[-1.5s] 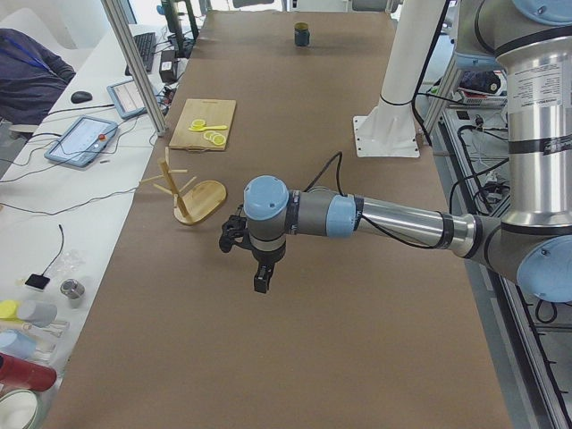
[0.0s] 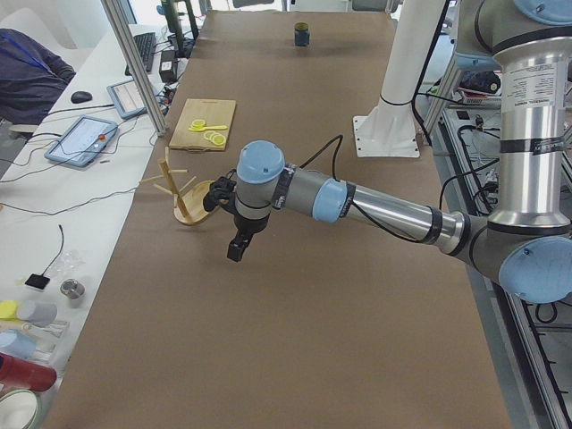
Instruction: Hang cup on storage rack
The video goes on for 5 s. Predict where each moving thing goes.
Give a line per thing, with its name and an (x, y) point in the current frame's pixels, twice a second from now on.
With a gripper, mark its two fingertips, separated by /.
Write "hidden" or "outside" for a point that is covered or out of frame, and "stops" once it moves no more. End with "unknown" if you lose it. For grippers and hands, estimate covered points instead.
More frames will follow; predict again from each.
dark teal cup with yellow interior: (302, 35) (302, 35) (302, 35) (302, 35) (302, 35) (302, 35) (300, 35) (289, 35) (271, 37) (267, 49) (269, 65)
robot's right gripper: (292, 7)/(290, 1) (297, 9)/(295, 3) (302, 15)/(302, 9) (302, 26)/(302, 20) (299, 29)/(299, 24) (299, 30)/(300, 28) (299, 30)/(299, 29) (288, 29)/(288, 29) (275, 32)/(276, 32) (271, 44)/(272, 44) (276, 67)/(276, 67)

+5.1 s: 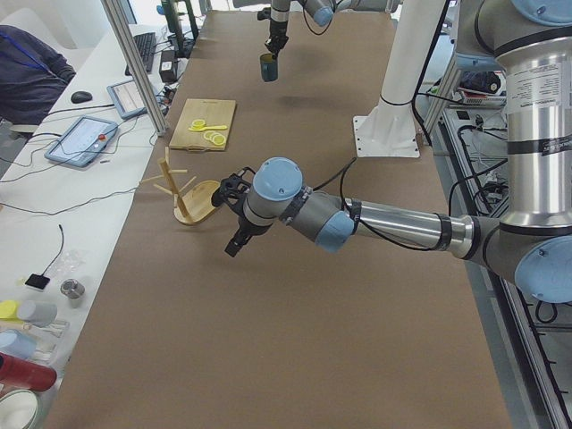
dark teal cup with yellow interior: (269, 67) (267, 90) (265, 113) (265, 126) (267, 129) (268, 132) (268, 132) (268, 132) hidden hidden hidden
robot's left gripper: (234, 250)/(254, 226) (235, 251)/(255, 227) (236, 252)/(256, 228) (238, 254)/(258, 230) (238, 255)/(258, 230) (238, 255)/(258, 230) (237, 251)/(257, 226) (236, 229)/(258, 207) (241, 187)/(261, 169) (247, 158)/(265, 143) (249, 148)/(266, 136)
robot's right gripper: (276, 71)/(277, 71) (271, 95)/(272, 95) (272, 111)/(273, 110) (275, 121)/(276, 121) (275, 123)/(277, 123) (270, 123)/(276, 121) (255, 110)/(273, 105) (255, 87)/(271, 81) (255, 65)/(266, 57) (262, 47)/(267, 39) (270, 26)/(271, 18)

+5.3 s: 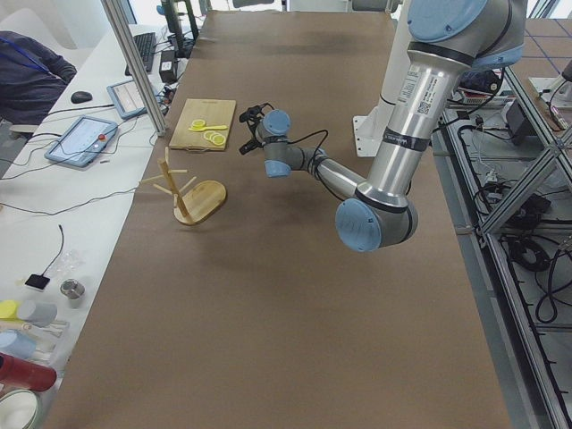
robot's left gripper: (245, 150)/(263, 139) (251, 154)/(268, 144) (255, 154)/(271, 144) (255, 151)/(269, 142) (254, 149)/(267, 141) (254, 148)/(265, 141) (254, 147)/(265, 141) (255, 144)/(264, 138) (256, 142)/(264, 138) stops
robot's right gripper: (280, 11)/(279, 3) (288, 2)/outside stops

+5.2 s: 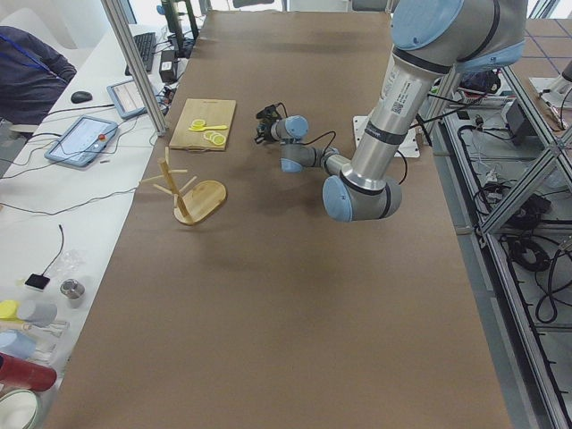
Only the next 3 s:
dark teal cup with yellow interior: (267, 129) (257, 114) (245, 103) (232, 93) (213, 98) (193, 104) (174, 109)
robot's left gripper: (258, 136)/(259, 136) (251, 130)/(251, 129) (248, 119)/(248, 117) (239, 107)/(239, 106) (217, 99)/(216, 98) (199, 101)/(198, 101) (186, 113)/(185, 113)

